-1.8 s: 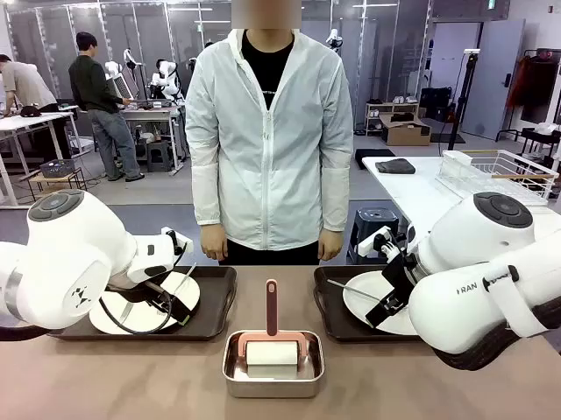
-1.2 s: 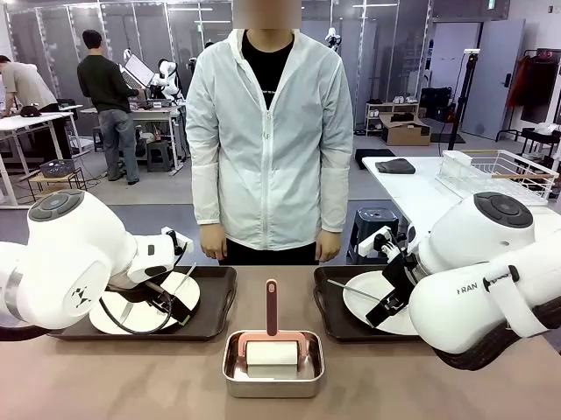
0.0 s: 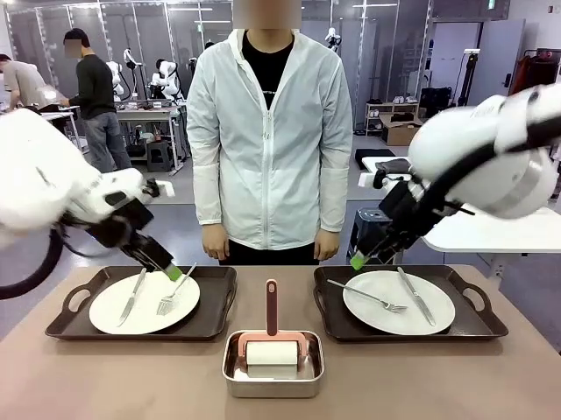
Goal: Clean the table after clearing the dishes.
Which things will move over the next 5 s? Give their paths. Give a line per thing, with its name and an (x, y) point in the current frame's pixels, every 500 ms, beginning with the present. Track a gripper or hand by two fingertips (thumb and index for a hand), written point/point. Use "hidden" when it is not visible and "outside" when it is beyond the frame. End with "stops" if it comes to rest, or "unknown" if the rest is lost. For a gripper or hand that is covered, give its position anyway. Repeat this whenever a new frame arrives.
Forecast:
dark brown tray: (408, 303) (408, 303) (408, 303) (408, 303) (408, 303) (408, 303) (408, 303) (408, 303) (403, 297) (385, 278) (388, 238)
white plate: (399, 302) (399, 302) (399, 302) (399, 302) (399, 302) (399, 302) (399, 302) (399, 302) (396, 296) (383, 275) (388, 234)
silver fork: (369, 297) (369, 297) (369, 297) (369, 297) (369, 297) (369, 297) (369, 297) (369, 297) (367, 292) (358, 276) (373, 237)
silver table knife: (416, 297) (416, 297) (416, 297) (416, 297) (416, 297) (416, 297) (416, 297) (416, 297) (411, 289) (391, 267) (389, 228)
hand on the left: (229, 256)/(224, 260) (228, 256)/(223, 260) (229, 256)/(224, 260) (230, 256)/(224, 260) (227, 256)/(222, 260) (228, 259)/(222, 264) (258, 253)/(254, 260) (301, 262)/(296, 273) (315, 275)/(310, 286) (309, 273)/(304, 282) (337, 243)/(331, 251)
hand on the right: (315, 257)/(320, 261) (314, 257)/(319, 261) (315, 257)/(320, 261) (316, 257)/(321, 261) (313, 257)/(318, 262) (318, 249)/(323, 253) (359, 244)/(367, 249) (425, 257)/(435, 265) (436, 263)/(448, 269) (397, 243)/(408, 243) (373, 211)/(381, 209)
robot's left gripper: (178, 279)/(157, 268) (128, 241)/(130, 253) (31, 228)/(47, 255) outside outside stops
robot's right gripper: (382, 263)/(356, 268) (399, 271)/(385, 252) (472, 271)/(468, 238) (542, 267)/(544, 230) outside outside outside outside outside outside (539, 259)/(535, 227)

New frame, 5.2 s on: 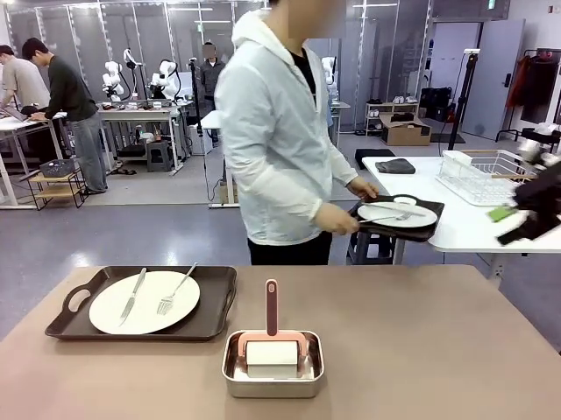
dark brown tray: (396, 218) (408, 192) (419, 190) stops
white plate: (397, 214) (409, 190) (415, 188) (420, 188) stops
silver fork: (387, 218) (405, 195) hidden hidden (415, 192) (415, 192) hidden hidden hidden hidden hidden
silver table knife: (394, 209) (403, 186) hidden hidden hidden (410, 184) (410, 184) (410, 184) (410, 184) hidden hidden
hand on the left: (359, 225)/(352, 233) (394, 204)/(388, 211) outside outside (427, 185)/(422, 190) (425, 188)/(420, 193) outside outside outside outside outside
hand on the right: (369, 198)/(377, 195) (371, 178)/(378, 176) outside outside outside outside outside outside outside outside outside
robot's right gripper: (505, 244)/(498, 219) (413, 251)/(400, 246) (364, 277)/(351, 287) (364, 277)/(350, 289) (360, 278)/(348, 292) (308, 282)/(299, 301) (285, 285)/(279, 306) (276, 289)/(271, 309) (273, 292)/(269, 312) (274, 303)/(270, 321) (275, 311)/(272, 322)

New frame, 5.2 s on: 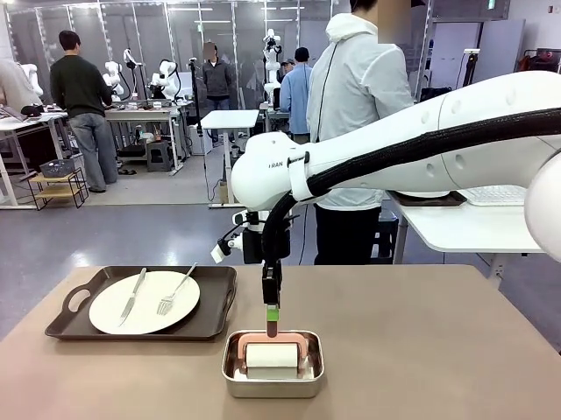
pink lint roller: (272, 337) (271, 332) (278, 323) (315, 303) (352, 283) (359, 283) (352, 287) (344, 295) (350, 302) (368, 306) (406, 303)
robot's right gripper: (275, 313)/(273, 321) (272, 314)/(272, 316) (272, 298)/(270, 303) (305, 254)/(301, 258) (368, 265)/(360, 264) (375, 269)/(366, 265) (369, 272)/(360, 268) (362, 283)/(354, 278) (365, 293)/(358, 288) (378, 299)/(371, 294) (422, 295)/(415, 290)

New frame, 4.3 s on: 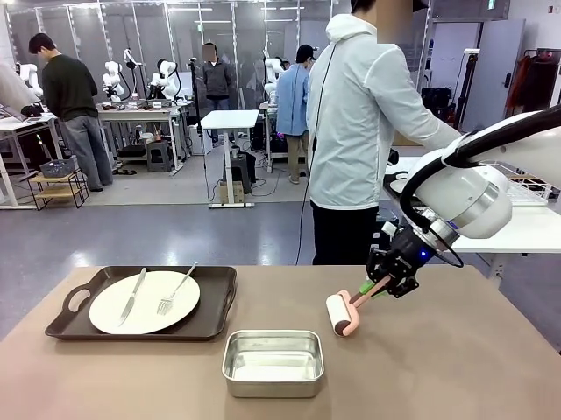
pink lint roller: (352, 307) (391, 304) (430, 302) (479, 299) (499, 296) (503, 292) (508, 288) (512, 283) (494, 260) (432, 223) (349, 240)
white plate: (420, 188) (420, 188) (420, 188) (420, 188) (420, 188) (420, 179) (421, 170) (422, 161) (427, 160) (434, 151) hidden
silver table knife: hidden hidden (484, 139) (476, 132) (467, 150) (467, 150) (467, 150) (467, 150) (467, 150) hidden hidden
dark grey cloth: (390, 157) (392, 157) (394, 157) (395, 153) (394, 154) (396, 155) (398, 156) (401, 157) (402, 156) (410, 162) hidden
hand on the left: outside outside (488, 143)/(486, 150) (479, 134)/(489, 124) (469, 150)/(467, 157) (453, 151)/(450, 158) (436, 151)/(433, 160) (420, 152)/(415, 161) (424, 152)/(420, 160) (451, 144)/(447, 154) outside
robot's right gripper: (370, 299)/(363, 293) (403, 298)/(396, 293) (450, 290)/(441, 286) (496, 284)/(485, 283) (511, 281)/(500, 280) (525, 265)/(514, 265) (527, 266)/(515, 266) (527, 266)/(515, 266) (525, 264)/(513, 263) (450, 201)/(441, 204) (353, 223)/(347, 231)

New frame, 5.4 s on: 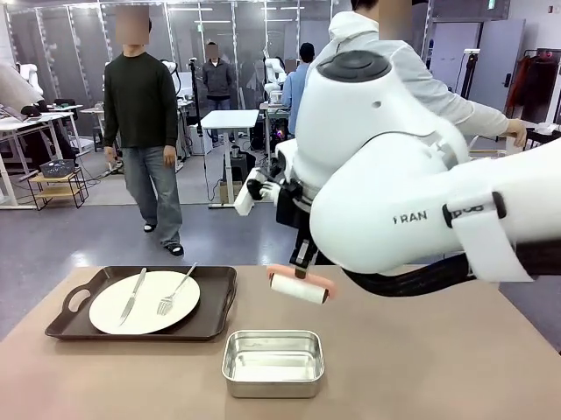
pink lint roller: (302, 272) (303, 273) (282, 290) (270, 314) (268, 324) (268, 329) (268, 335) stops
hand on the left: (517, 143)/(523, 146) (527, 146)/(537, 143) outside outside outside outside (352, 218)/(359, 221) (338, 219)/(345, 222) (308, 243)/(302, 248) (241, 256)/(236, 261) (248, 242)/(244, 246)
hand on the right: outside outside outside outside outside outside outside outside (359, 209)/(361, 213) (346, 242)/(351, 246) (348, 253)/(352, 257)
robot's right gripper: (306, 258)/(302, 268) (308, 258)/(304, 268) (289, 274)/(287, 284) (268, 297)/(267, 307) (272, 312)/(272, 321) (268, 316)/(267, 324) (268, 316)/(268, 322) (268, 316)/(268, 322) (269, 313)/(268, 321) (270, 295)/(267, 316) (268, 283)/(265, 308)

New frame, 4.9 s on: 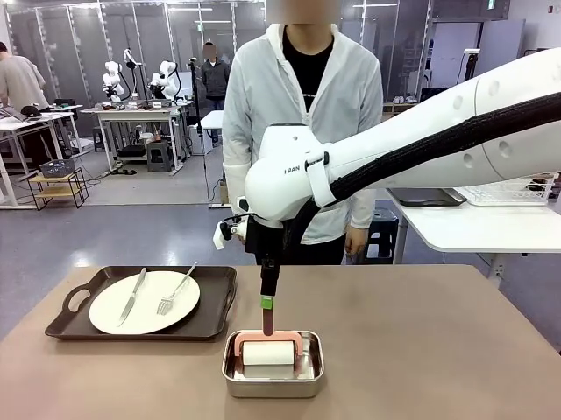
hand on the left: (248, 241)/(244, 246) (250, 242)/(245, 247) (222, 252)/(217, 256) (195, 262)/(188, 266) (218, 261)/(213, 265) (223, 262)/(217, 266) (224, 262)/(218, 266) (224, 262)/(219, 266) (225, 262)/(220, 266) (211, 262)/(206, 266) (120, 258)/(111, 260)
hand on the right: (347, 251)/(352, 255) (352, 259)/(356, 264) (323, 260)/(328, 265) (295, 261)/(301, 266) (306, 261)/(311, 266) (317, 262)/(323, 266) (318, 262)/(323, 266) (319, 262)/(324, 266) (320, 262)/(325, 266) (312, 262)/(317, 266) (259, 254)/(266, 266)
robot's right gripper: (268, 284)/(265, 308) (271, 287)/(268, 311) (270, 284)/(266, 309) (270, 284)/(266, 309) (272, 256)/(264, 279) (290, 234)/(274, 234) (357, 222)/(350, 196) (446, 235)/(441, 203) (530, 249)/(536, 211) (546, 263)/(556, 224) (547, 261)/(557, 221)

